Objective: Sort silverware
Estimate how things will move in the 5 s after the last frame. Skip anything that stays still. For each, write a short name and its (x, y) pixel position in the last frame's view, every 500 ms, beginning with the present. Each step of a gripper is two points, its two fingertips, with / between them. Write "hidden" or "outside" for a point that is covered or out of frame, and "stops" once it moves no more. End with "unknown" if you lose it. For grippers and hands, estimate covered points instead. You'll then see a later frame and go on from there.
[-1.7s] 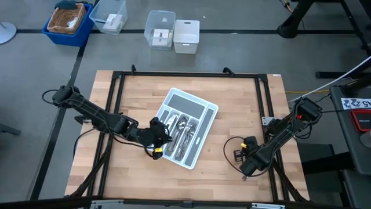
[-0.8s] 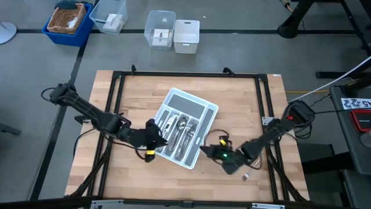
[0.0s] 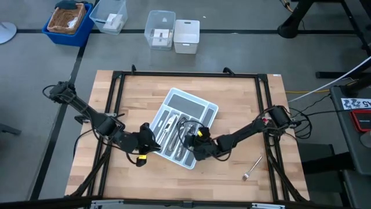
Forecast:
robot's left gripper: (160, 147)/(160, 149) (160, 147)/(160, 149) (160, 147)/(160, 149) (160, 147)/(160, 149) (163, 150)/(163, 152) (167, 153)/(167, 155) stops
robot's right gripper: (185, 136)/(186, 137) (187, 141)/(187, 141) (185, 140)/(188, 141) (185, 143)/(187, 143) (186, 139)/(188, 138) (185, 136)/(187, 135) (186, 136)/(188, 135) (186, 139)/(189, 137) (228, 162)/(229, 158) (254, 172)/(253, 168) (255, 172)/(253, 168)

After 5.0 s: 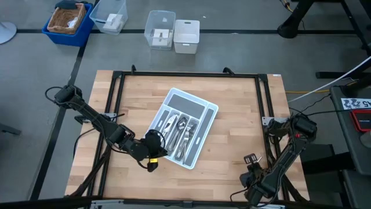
small silver fork: (252, 169) (252, 169) (245, 168) (227, 166) (209, 164) (194, 155) (183, 144) (183, 145) (183, 143) (184, 140) (185, 139)
robot's left gripper: (167, 152)/(168, 154) (168, 150)/(168, 152) (168, 150)/(168, 152) (167, 151)/(167, 152) (152, 151)/(152, 152) (141, 139)/(141, 141) (140, 135)/(140, 137) (138, 137)/(138, 139) (138, 137)/(138, 139) (137, 138)/(137, 140) (133, 143)/(133, 145)
robot's right gripper: (255, 172)/(253, 168) (253, 174)/(251, 170) (254, 173)/(252, 170) (251, 178)/(251, 177) (219, 185)/(219, 185) (183, 147)/(183, 147) (182, 140)/(182, 140) (184, 140)/(185, 140) (184, 131)/(186, 132) (185, 133)/(187, 134) (188, 134)/(190, 134)

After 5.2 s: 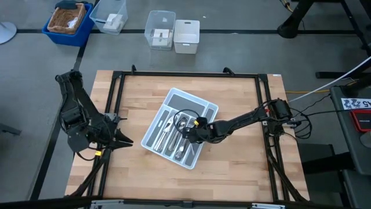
robot's left gripper: (133, 143)/(133, 145) (133, 143)/(133, 145) (131, 141)/(130, 143) (129, 124)/(129, 126) (147, 121)/(147, 123) (153, 103)/(153, 104) (138, 101)/(139, 102) (143, 107)/(143, 108) (145, 109)/(145, 111) (143, 105)/(144, 107) (143, 105)/(144, 107)
robot's right gripper: (189, 133)/(191, 133) (186, 134)/(187, 135) (181, 132)/(182, 132) (201, 113)/(203, 112) (243, 92)/(244, 91) (259, 96)/(259, 95) (251, 108)/(251, 107) (238, 118)/(238, 116) (233, 124)/(233, 122) stops

